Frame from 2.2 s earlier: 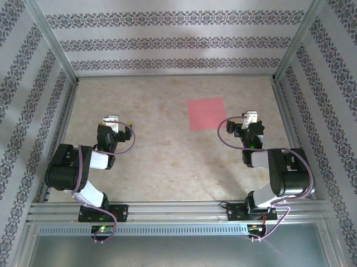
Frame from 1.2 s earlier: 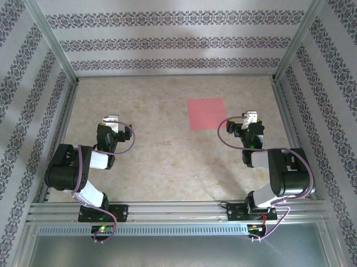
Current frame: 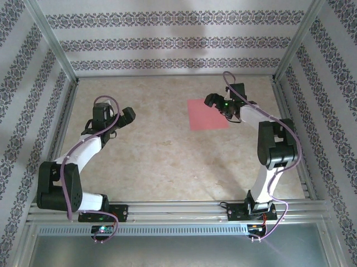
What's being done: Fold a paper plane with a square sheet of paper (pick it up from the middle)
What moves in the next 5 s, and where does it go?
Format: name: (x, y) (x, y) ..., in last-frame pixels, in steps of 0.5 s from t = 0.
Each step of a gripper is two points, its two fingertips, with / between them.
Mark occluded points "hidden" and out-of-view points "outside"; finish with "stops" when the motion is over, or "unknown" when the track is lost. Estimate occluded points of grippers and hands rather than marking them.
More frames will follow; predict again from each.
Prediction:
pink square paper sheet: (208, 114) (205, 117) (201, 121) (179, 147) (179, 148) (180, 148) (177, 154) stops
robot's left gripper: (116, 120)/(131, 112) (126, 120)/(140, 112) (130, 121)/(144, 113) (134, 125)/(147, 117) (145, 139)/(159, 131) (150, 145)/(165, 137) (152, 148)/(168, 141) (165, 148)/(185, 149) (169, 150)/(185, 154) (169, 152)/(183, 155) (171, 153)/(180, 155)
robot's right gripper: (207, 102)/(220, 111) (200, 108)/(212, 116) (193, 116)/(206, 124) (172, 140)/(186, 150) (177, 130)/(189, 134) (179, 130)/(191, 132) (182, 137)/(194, 145) (204, 120)/(219, 131) (212, 125)/(227, 136) stops

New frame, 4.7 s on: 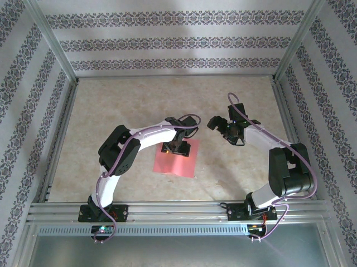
pink square paper sheet: (176, 156) (176, 156) (180, 139) (176, 143) (175, 145) (175, 146) (173, 145) (171, 145) (169, 146) stops
robot's left gripper: (169, 153)/(183, 156) (173, 153)/(179, 154) (175, 136)/(179, 135) (169, 142)/(173, 141) (168, 144)/(171, 143) (168, 144)/(172, 143) (160, 140)/(170, 138) (158, 146)/(169, 145) (156, 146)/(163, 146) stops
robot's right gripper: (211, 126)/(225, 137) (211, 126)/(225, 137) (205, 123)/(216, 132) (187, 136)/(191, 138) (179, 143)/(181, 143) (180, 146)/(182, 147) (180, 146)/(182, 147) (178, 145)/(182, 147) (186, 134)/(192, 137) (187, 136)/(193, 139) (188, 136)/(193, 140)

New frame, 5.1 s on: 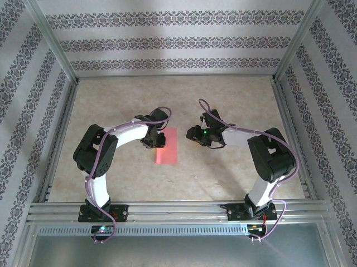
robot's left gripper: (156, 146)/(160, 146) (160, 147)/(163, 147) (161, 148)/(165, 147) (159, 145)/(169, 143) (159, 146)/(171, 144) (161, 149)/(168, 148) (160, 150)/(164, 149) stops
robot's right gripper: (188, 137)/(193, 140) (178, 141)/(181, 142) (178, 143)/(181, 145) (177, 143)/(181, 145) (177, 143)/(181, 145) (177, 142)/(181, 144) (181, 136)/(185, 138) (179, 139)/(184, 141) (176, 141)/(181, 143) (175, 140)/(179, 141) (173, 140)/(176, 142)

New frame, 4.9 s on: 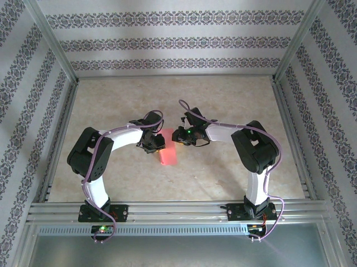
robot's left gripper: (160, 150)/(162, 149) (159, 150)/(163, 149) (158, 149)/(163, 148) (151, 147)/(161, 144) (152, 147)/(157, 145) (151, 147)/(157, 145) (151, 147)/(158, 145) (151, 147)/(159, 145) (151, 147)/(159, 145) (153, 148)/(161, 145) (154, 155)/(161, 151)

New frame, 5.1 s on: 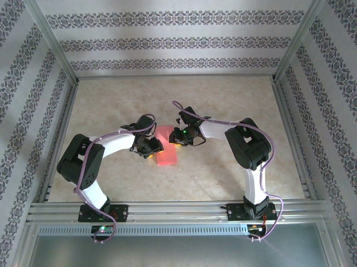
pink square paper sheet: (166, 146) (163, 146) (163, 146) (163, 146) (163, 146) (164, 146) (162, 142) (171, 136) (175, 136) (177, 139) (176, 140)
robot's left gripper: (154, 155)/(161, 151) (153, 155)/(160, 152) (153, 155)/(158, 153) (153, 155)/(158, 153) (153, 155)/(158, 153) (153, 155)/(158, 153) (150, 151)/(158, 147) (151, 138)/(158, 133) (167, 140)/(171, 138) (154, 144)/(158, 142) (159, 142)/(166, 138)
robot's right gripper: (171, 143)/(174, 144) (170, 135)/(174, 136) (171, 135)/(175, 136) (172, 135)/(177, 137) (167, 134)/(173, 135) (165, 141)/(170, 142) (168, 139)/(169, 139) (180, 128)/(180, 128) (172, 122)/(172, 122) (175, 133)/(175, 133) (179, 135)/(180, 135)

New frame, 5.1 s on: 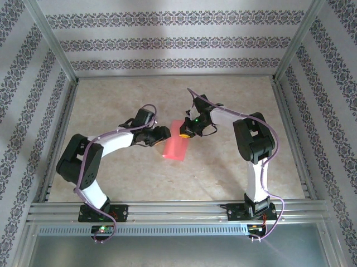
robot's left gripper: (161, 140)/(170, 136) (167, 140)/(175, 138) (167, 142)/(173, 141) stops
robot's right gripper: (180, 135)/(180, 136) (181, 137)/(181, 137) (180, 136)/(182, 137) (195, 128)/(201, 133) (200, 131)/(207, 136) (198, 129)/(205, 135) (197, 130)/(204, 135) (197, 131)/(204, 136) (186, 134)/(191, 137) (181, 137)/(182, 137) (183, 140)/(183, 141)

